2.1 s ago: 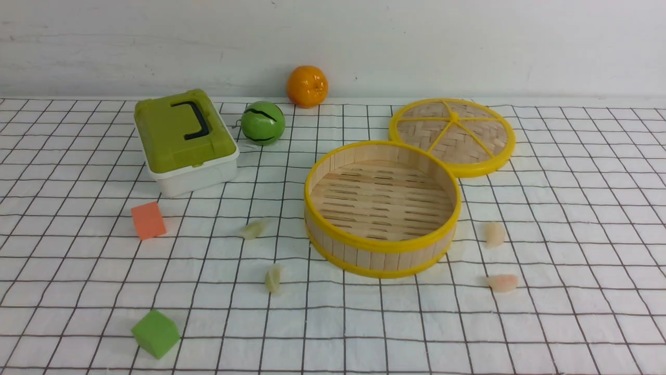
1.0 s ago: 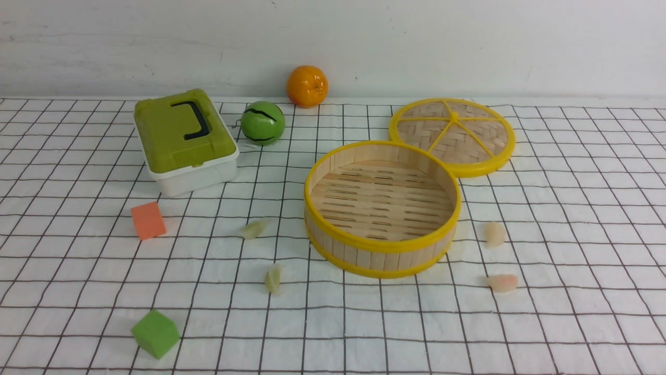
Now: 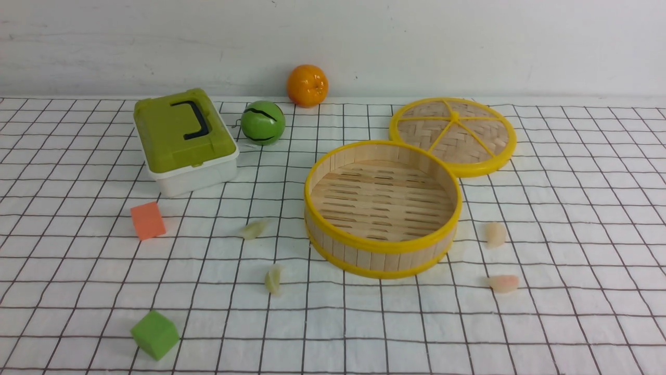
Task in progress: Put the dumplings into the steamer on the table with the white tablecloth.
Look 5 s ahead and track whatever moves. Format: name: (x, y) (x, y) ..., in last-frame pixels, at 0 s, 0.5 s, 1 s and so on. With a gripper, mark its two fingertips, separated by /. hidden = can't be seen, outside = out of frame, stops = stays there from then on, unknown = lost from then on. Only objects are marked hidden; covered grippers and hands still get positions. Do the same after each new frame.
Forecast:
pale green dumpling: (253, 229) (253, 229) (253, 229) (253, 229) (249, 230) (278, 164) (334, 181) (339, 195) stops
pale green dumpling: (274, 279) (274, 279) (274, 279) (274, 279) (274, 279) (274, 279) (274, 279) (274, 279) (274, 279) (270, 279) (285, 247)
robot's left gripper: outside outside (124, 182)/(124, 182) (254, 193)/(260, 194) (263, 208)/(282, 216) (271, 167)/(286, 169) (361, 166)/(376, 164) (348, 178)/(374, 176) (279, 126)/(312, 129) (277, 250)/(307, 254) (282, 266)/(294, 267)
robot's right gripper: outside outside outside (541, 345)/(542, 344) (535, 340)/(536, 339) (534, 336)/(537, 335) (530, 330)/(533, 328) (525, 328)/(529, 326) stops

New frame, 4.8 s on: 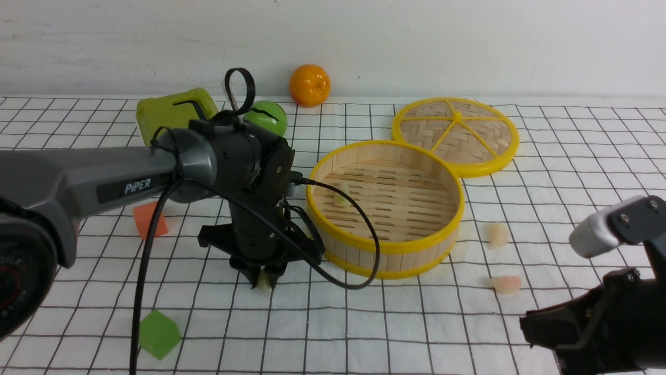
pale green dumpling: (264, 279) (327, 182) (361, 179) (367, 197) stops
cream dumpling: (495, 234) (495, 234) (495, 234) (495, 234) (495, 234) (496, 235) (496, 237) (502, 208) (477, 189) (428, 200) (402, 205)
robot's left gripper: (280, 266)/(294, 267) (318, 157)/(331, 157) (378, 174)/(390, 172) (376, 184)/(399, 180) (367, 18)/(390, 16) (202, 89)/(202, 89) (45, 345)/(45, 345) outside outside stops
robot's right gripper: (521, 329)/(526, 326) (520, 329)/(527, 326) (520, 329)/(527, 325) (520, 329)/(527, 325) (530, 316)/(548, 311) (508, 260)/(537, 259) (483, 228)/(508, 230) (492, 231)/(503, 231) (424, 162)/(435, 161) (397, 201)/(413, 203) (481, 178)/(505, 171)

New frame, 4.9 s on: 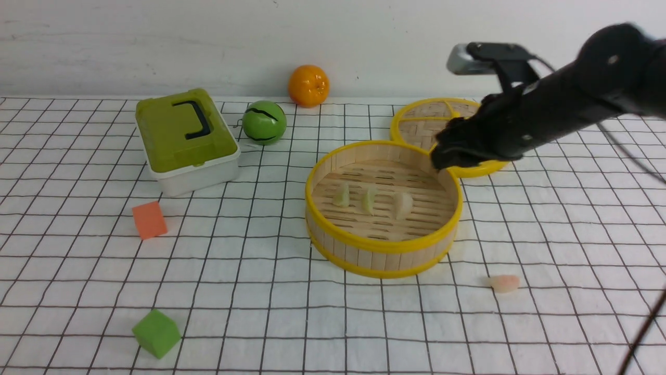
pink dumpling: (503, 282) (503, 282) (503, 282) (478, 231) (433, 171) (421, 208) stops
robot's right gripper: (433, 162)/(459, 159) (516, 262)/(533, 251) (496, 295)/(499, 275) (492, 211)/(499, 203) (421, 168)/(431, 171) (414, 186)/(430, 191) (458, 141)/(465, 142) (650, 207)/(651, 206) outside outside outside

